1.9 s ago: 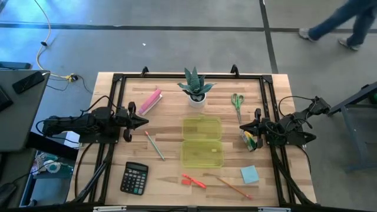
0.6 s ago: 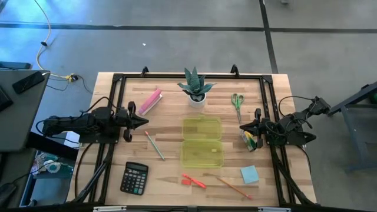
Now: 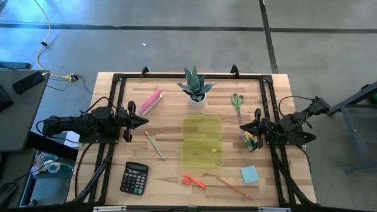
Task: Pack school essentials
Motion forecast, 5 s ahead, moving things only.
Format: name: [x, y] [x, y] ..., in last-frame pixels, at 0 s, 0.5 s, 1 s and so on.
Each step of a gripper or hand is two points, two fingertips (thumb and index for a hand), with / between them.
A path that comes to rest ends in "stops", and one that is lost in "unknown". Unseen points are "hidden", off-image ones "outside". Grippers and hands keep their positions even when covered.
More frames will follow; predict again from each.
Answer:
robot's left gripper: [149, 121]/[149, 121] [148, 123]/[148, 125] [148, 119]/[147, 126] [147, 116]/[146, 124] [157, 119]/[155, 126] [146, 123]/[143, 130] [147, 129]/[143, 135] [149, 131]/[145, 136] [148, 130]/[144, 135] [148, 132]/[145, 136] [146, 135]/[145, 136]

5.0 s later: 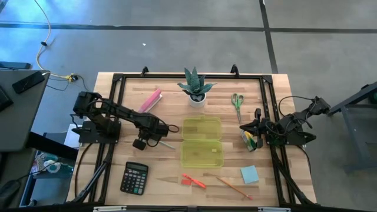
teal pencil with orange eraser cap: [160, 142] [159, 136] [168, 132] [181, 138] [190, 151] [193, 152] [194, 151] [199, 152] [203, 153] stops
robot's left gripper: [146, 135]/[145, 136] [146, 131]/[145, 132] [159, 131]/[159, 132] [176, 136]/[176, 137] [186, 148]/[186, 149] [187, 146]/[186, 147] [186, 147]/[186, 148] [187, 145]/[185, 148] [186, 143]/[185, 147] [179, 141]/[177, 146] [168, 138]/[167, 143]

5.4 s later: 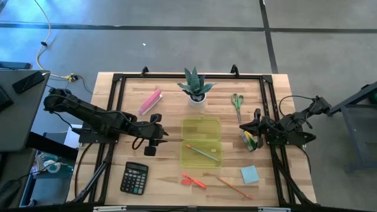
robot's left gripper: [169, 136]/[168, 141] [169, 135]/[168, 141] [169, 135]/[168, 141] [168, 136]/[167, 141] [168, 136]/[167, 141] [173, 133]/[172, 138] [174, 129]/[173, 134] stops
robot's right gripper: [239, 126]/[239, 126] [242, 128]/[242, 128] [236, 137]/[236, 137] [231, 152]/[231, 152] [236, 171]/[238, 169] [245, 194]/[248, 189] [247, 200]/[251, 196] [247, 200]/[250, 196] [248, 199]/[251, 195] [251, 197]/[251, 196] [245, 203]/[245, 203]

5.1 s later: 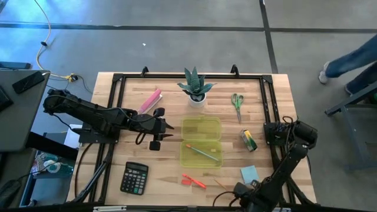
orange pencil with pink eraser cap: [230, 191] [212, 173] [200, 158] [199, 152] stops
hand on the right: outside outside outside outside [318, 42]/[312, 44] [317, 81]/[311, 82] [322, 137]/[315, 137] outside outside outside outside
robot's left gripper: [174, 129]/[173, 135] [174, 129]/[173, 135] [166, 130]/[166, 135] stops
robot's right gripper: [242, 203]/[242, 203] [220, 176]/[220, 176] [212, 155]/[212, 155] [215, 147]/[215, 147] [216, 146]/[216, 146] [215, 148]/[215, 147] [216, 150]/[216, 146] [218, 154]/[218, 150] [203, 172]/[204, 168] [203, 184]/[205, 175] [202, 188]/[203, 180]

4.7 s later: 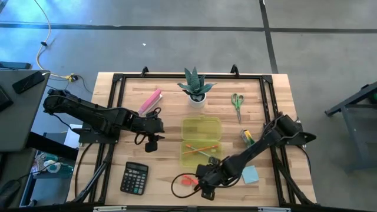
red-orange pen: [195, 181] [195, 181] [195, 181] [194, 181] [195, 180] [195, 179] [198, 182] [197, 168] [204, 152] [203, 151] [202, 149]
robot's right gripper: [203, 185]/[205, 177] [202, 188]/[203, 180] [202, 189]/[203, 181] [205, 184]/[206, 177] [207, 181]/[207, 178] [207, 181]/[208, 179] [209, 183]/[209, 181] [209, 169]/[209, 167] [215, 151]/[215, 149] [213, 154]/[213, 152] [213, 154]/[214, 148]

